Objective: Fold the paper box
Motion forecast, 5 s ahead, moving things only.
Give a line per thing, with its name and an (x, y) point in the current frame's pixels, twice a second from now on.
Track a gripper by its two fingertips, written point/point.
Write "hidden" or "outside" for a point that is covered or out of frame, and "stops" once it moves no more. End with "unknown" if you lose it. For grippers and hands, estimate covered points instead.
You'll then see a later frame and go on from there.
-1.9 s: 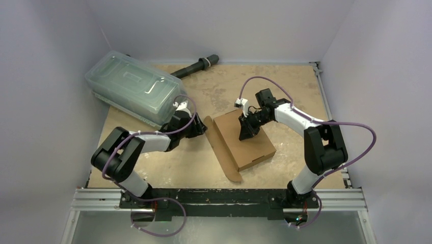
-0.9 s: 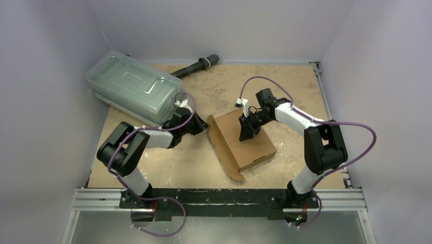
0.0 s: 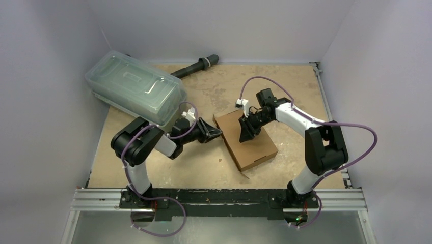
brown cardboard box: (246, 140) (248, 138) (254, 134) (259, 132) (256, 136) (255, 137) (254, 137) (254, 137) stops
robot's left gripper: (220, 133)/(222, 131) (226, 135)/(228, 133) (232, 135)/(234, 133) (239, 139)/(241, 137) (221, 131)/(227, 129) (201, 133)/(210, 134) (209, 132)/(213, 134) (215, 133)/(216, 134) (217, 136)/(217, 136) (217, 137)/(217, 138) (214, 139)/(215, 140)
robot's right gripper: (240, 141)/(243, 137) (241, 142)/(244, 135) (255, 120)/(266, 111) (260, 120)/(270, 115) (261, 122)/(266, 115) (258, 123)/(262, 116) (258, 123)/(262, 116) (256, 123)/(261, 116) stops

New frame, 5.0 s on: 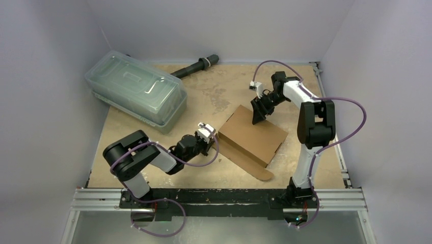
brown cardboard box: (251, 139) (252, 139) (252, 138) (252, 138) (252, 137) (252, 136) (251, 136) (253, 136) (255, 135) (257, 134) (254, 131)
robot's left gripper: (214, 139)/(215, 140) (215, 139)/(216, 140) (216, 138)/(216, 138) (216, 137)/(216, 137) (217, 134)/(218, 134) (219, 130)/(220, 130) (207, 116)/(217, 120) (221, 147)/(223, 148) (236, 149)/(236, 149) (240, 147)/(240, 147) (234, 136)/(234, 136)
robot's right gripper: (254, 123)/(259, 118) (254, 123)/(259, 118) (254, 122)/(259, 117) (254, 122)/(259, 117) (254, 122)/(260, 116) (253, 122)/(258, 115) (253, 114)/(262, 105) (274, 124)/(280, 120) (278, 126)/(282, 123) (285, 126)/(287, 125) (275, 133)/(277, 131)

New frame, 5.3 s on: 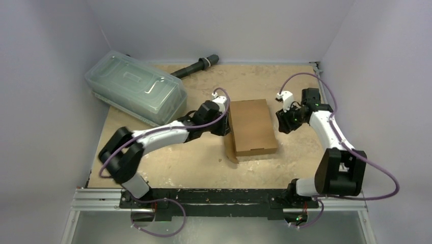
robot's left gripper: (227, 129)/(230, 130) (210, 143)/(220, 160) (224, 148)/(226, 162) (232, 153)/(231, 162) (234, 158)/(233, 162) (236, 159)/(236, 159) (235, 156)/(235, 157) (234, 157)/(234, 157) (233, 157)/(233, 157) stops
robot's right gripper: (279, 130)/(286, 125) (266, 145)/(267, 126) (265, 150)/(263, 129) (264, 150)/(263, 130) (264, 151)/(263, 131) (264, 151)/(263, 132) (264, 140)/(269, 125) (268, 131)/(278, 125) (270, 131)/(275, 129) stops

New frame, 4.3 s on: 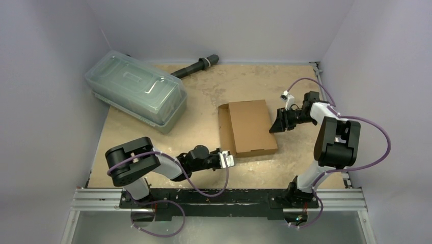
brown cardboard box: (248, 129) (248, 129) (248, 129) (250, 127) (250, 127) (250, 126) (253, 125) stops
robot's left gripper: (232, 156)/(232, 157) (231, 155)/(231, 156) (232, 154)/(232, 155) (237, 152)/(237, 152) (232, 137)/(238, 146) (216, 142)/(216, 142) (235, 145)/(236, 145) (234, 144)/(235, 144) (218, 115)/(219, 116) (234, 106)/(234, 106) (226, 111)/(226, 111)

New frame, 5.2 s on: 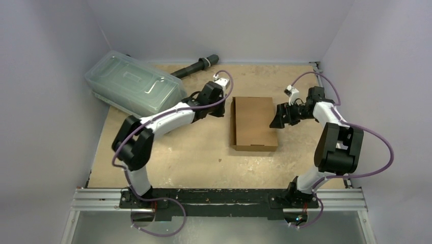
robot's left gripper: (223, 112)/(224, 112) (222, 143)/(222, 143) (238, 146)/(238, 146) (236, 148)/(236, 148) (228, 156)/(228, 156) (236, 155)/(237, 155) (242, 149)/(242, 149) (227, 144)/(229, 144) (219, 110)/(220, 110) (222, 106)/(222, 106) (215, 111)/(216, 111)
robot's right gripper: (270, 126)/(281, 122) (270, 129)/(278, 129) (269, 130)/(274, 130) (268, 127)/(277, 124) (286, 119)/(288, 117) (287, 136)/(288, 136) (279, 132)/(279, 132) (283, 121)/(288, 118) (266, 96)/(269, 95) (257, 96)/(259, 95) (267, 101)/(272, 98)

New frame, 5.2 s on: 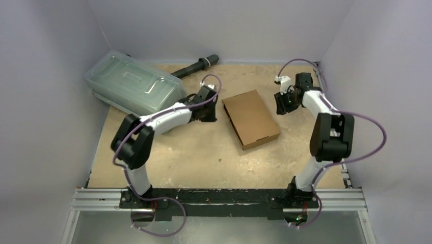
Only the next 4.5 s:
brown cardboard box: (251, 119) (251, 119) (252, 118) (252, 117) (253, 117) (255, 112) (252, 107) (247, 105) stops
robot's left gripper: (214, 121)/(215, 121) (235, 155)/(235, 155) (241, 145)/(242, 145) (217, 141)/(231, 141) (233, 129)/(242, 127) (240, 124)/(241, 124) (239, 123)/(239, 122) (226, 129)/(227, 129) (219, 126)/(221, 126) (217, 124)/(218, 124)
robot's right gripper: (277, 113)/(283, 110) (278, 131)/(283, 128) (280, 126)/(285, 122) (280, 116)/(294, 109) (270, 119)/(279, 118) (269, 114)/(276, 111) (264, 104)/(271, 100) (239, 122)/(243, 112) (265, 95)/(272, 89) (258, 105)/(258, 105)

